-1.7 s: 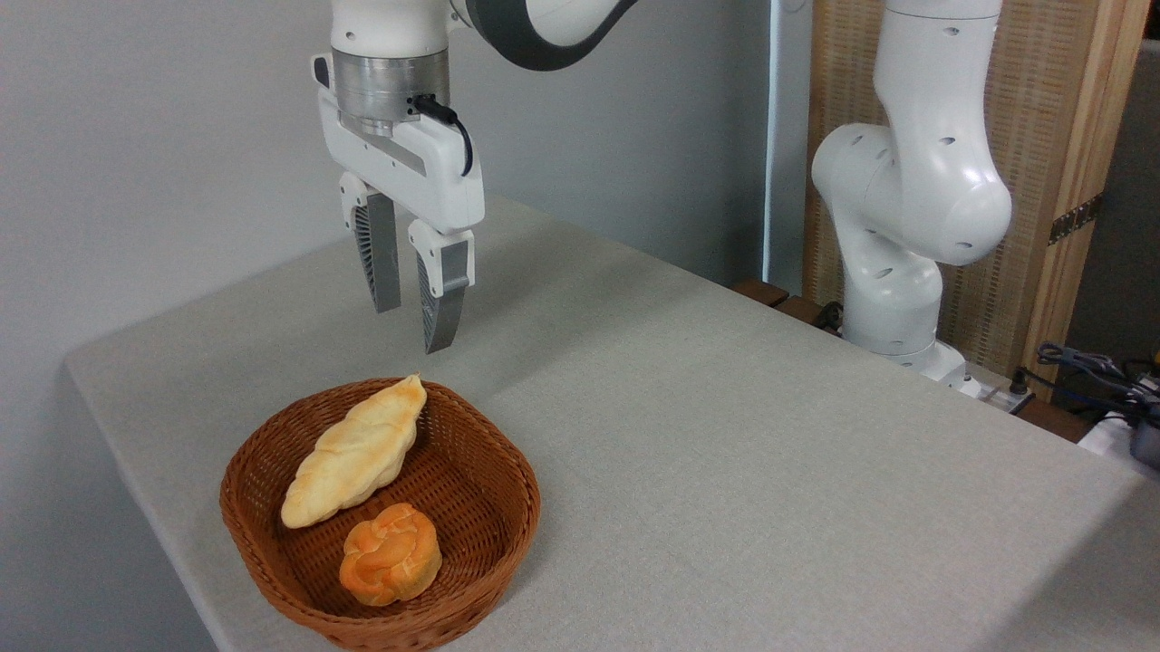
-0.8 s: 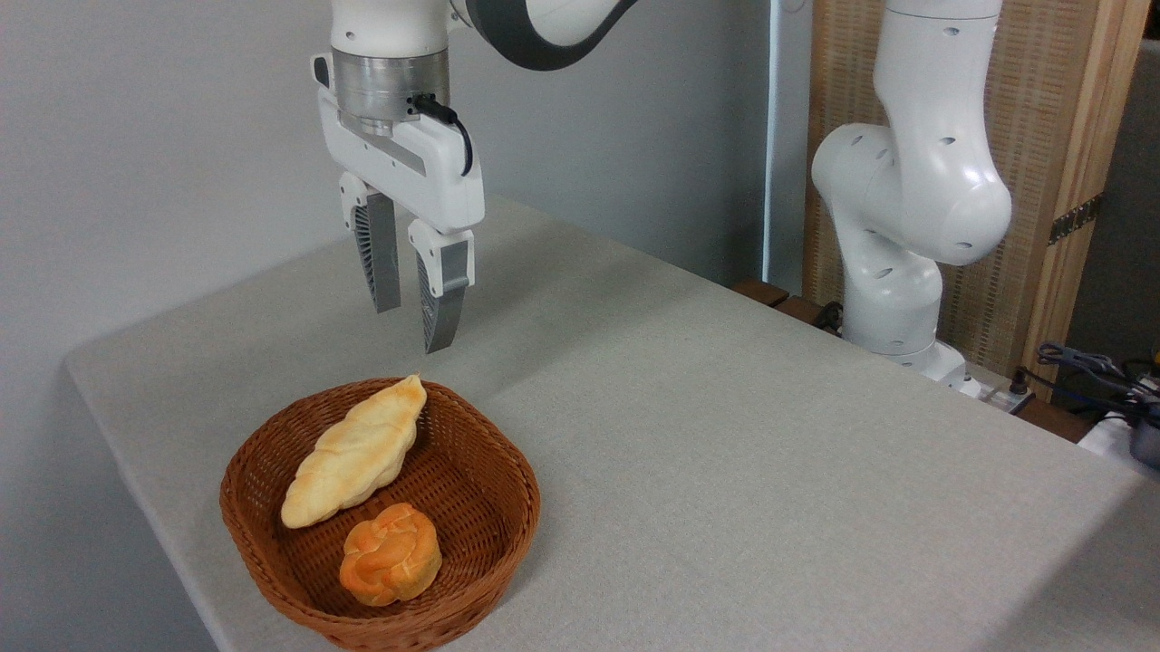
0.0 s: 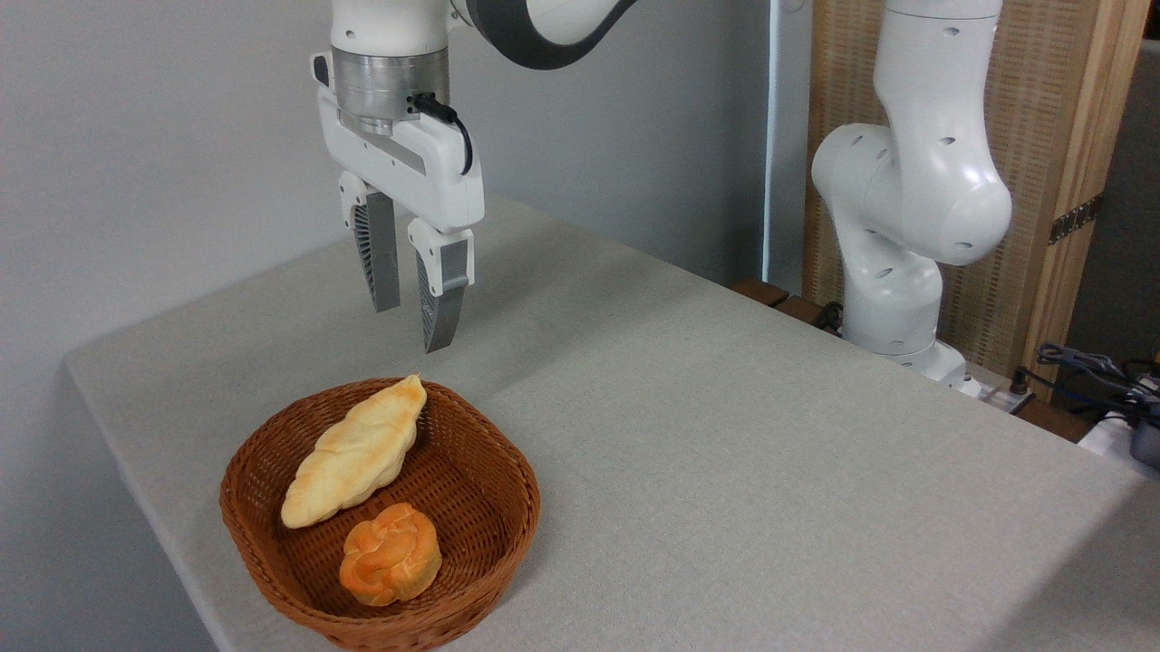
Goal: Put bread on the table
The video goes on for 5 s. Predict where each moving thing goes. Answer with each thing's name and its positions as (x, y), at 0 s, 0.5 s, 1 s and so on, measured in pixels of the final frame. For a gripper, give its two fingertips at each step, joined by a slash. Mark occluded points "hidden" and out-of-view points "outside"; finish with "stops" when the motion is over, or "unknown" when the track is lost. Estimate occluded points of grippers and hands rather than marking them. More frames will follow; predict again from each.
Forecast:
white robot gripper with gray fingers: (386, 310)/(435, 350) (386, 310)/(435, 350) (377, 302)/(426, 342) (387, 319)/(436, 359) (373, 359)/(426, 398) (321, 442)/(393, 471) (297, 438)/(373, 473) (308, 451)/(382, 482) (314, 453)/(384, 487) (315, 447)/(379, 482) (326, 447)/(384, 486)

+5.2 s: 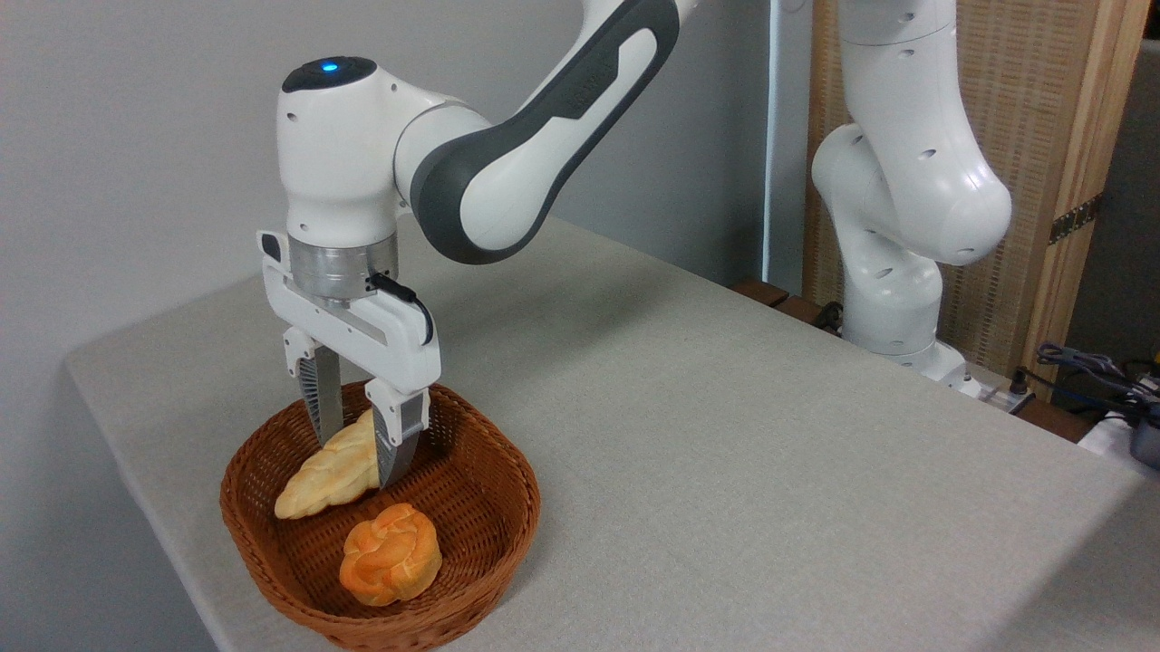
long pale braided bread: (350, 458) (352, 458) (352, 458) (353, 460) (349, 457) (341, 443) (353, 405) (396, 368) (465, 346) (506, 331) (520, 336)
white robot gripper with gray fingers: (330, 447)/(386, 487) (333, 446)/(384, 485) (335, 447)/(382, 485) (340, 450)/(375, 479) (336, 447)/(368, 472) (328, 434)/(359, 456) (339, 395)/(372, 419) (383, 356)/(415, 381) (450, 336)/(483, 359) (490, 323)/(521, 344) (500, 329)/(534, 351)

